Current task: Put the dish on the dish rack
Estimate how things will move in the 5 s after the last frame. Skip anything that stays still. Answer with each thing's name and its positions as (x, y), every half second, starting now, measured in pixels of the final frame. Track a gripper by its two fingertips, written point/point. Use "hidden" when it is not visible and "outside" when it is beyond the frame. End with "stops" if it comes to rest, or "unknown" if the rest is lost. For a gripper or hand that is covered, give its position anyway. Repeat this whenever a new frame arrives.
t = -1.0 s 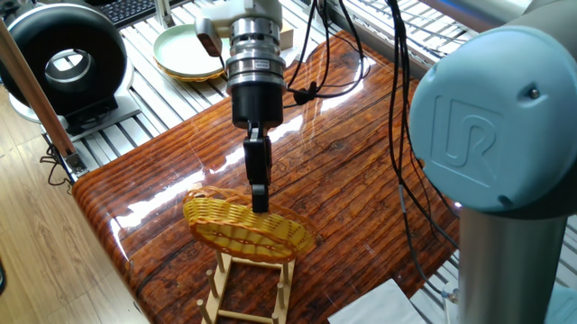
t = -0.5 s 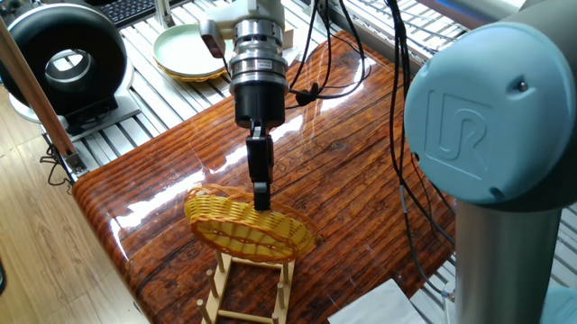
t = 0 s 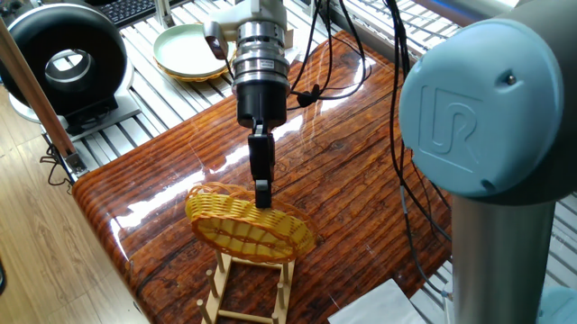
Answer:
yellow wicker dish: (252, 223) (252, 222) (253, 221) (255, 221) (256, 223) (260, 222) (266, 217) (271, 213) (269, 217) stops
wooden peg dish rack: (252, 286) (252, 286) (252, 286) (252, 286) (251, 289) (253, 286) (258, 276) (262, 268) stops
gripper: (266, 207)/(266, 207) (266, 205)/(266, 205) (269, 201)/(269, 201) (272, 198)/(272, 198) (275, 197)/(275, 197) (276, 197)/(276, 197) (280, 194)/(280, 194) (278, 194)/(278, 194) (278, 196)/(278, 197) (274, 194)/(276, 197) (273, 193)/(275, 196)

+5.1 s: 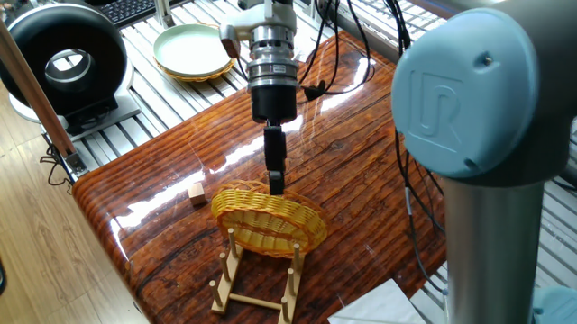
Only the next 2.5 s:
gripper: (275, 193)/(278, 194) (275, 182)/(280, 180) (271, 163)/(273, 162) (295, 141)/(295, 141) (287, 113)/(288, 113) (266, 104)/(266, 103)

